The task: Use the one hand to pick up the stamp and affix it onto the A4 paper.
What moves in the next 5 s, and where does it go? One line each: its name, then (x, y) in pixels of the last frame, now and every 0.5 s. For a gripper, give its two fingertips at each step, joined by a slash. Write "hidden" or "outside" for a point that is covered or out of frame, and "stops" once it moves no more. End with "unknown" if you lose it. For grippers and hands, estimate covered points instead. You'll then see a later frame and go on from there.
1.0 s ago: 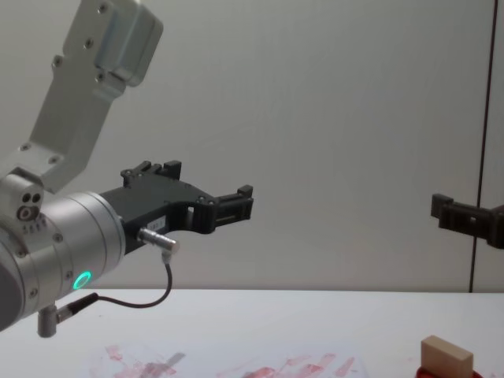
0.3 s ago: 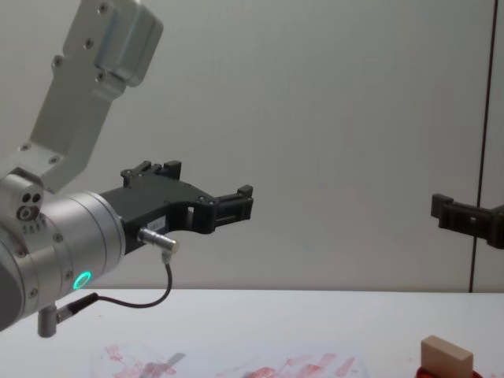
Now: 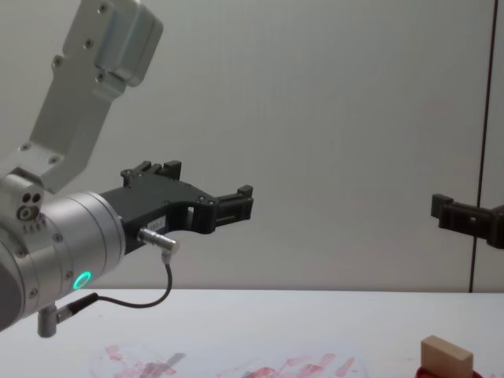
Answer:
wooden block stamp: (446, 360) (446, 360) (446, 360) (446, 360) (446, 360) (446, 358) (428, 347) (383, 327) (351, 345) (345, 359) (349, 352)
right gripper: (436, 205)/(502, 190) (426, 221)/(496, 206) (417, 280)/(480, 257) (415, 326)/(474, 299) (419, 348)/(462, 326) (424, 346)/(449, 332) (408, 333)/(426, 323) (364, 313)/(381, 303) (332, 332)/(348, 321) (325, 346)/(342, 334) (330, 340)/(346, 329)

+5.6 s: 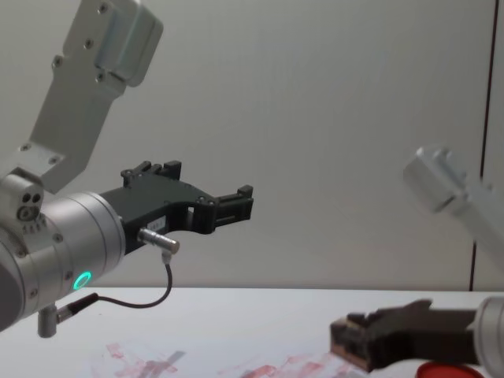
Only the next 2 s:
wooden block stamp: (355, 345) (398, 317) (427, 344) (434, 358) (435, 358)
right gripper: (336, 332)/(352, 322) (380, 304)/(395, 295) (407, 332)/(423, 321) (414, 350)/(433, 339) (405, 350)/(447, 324)

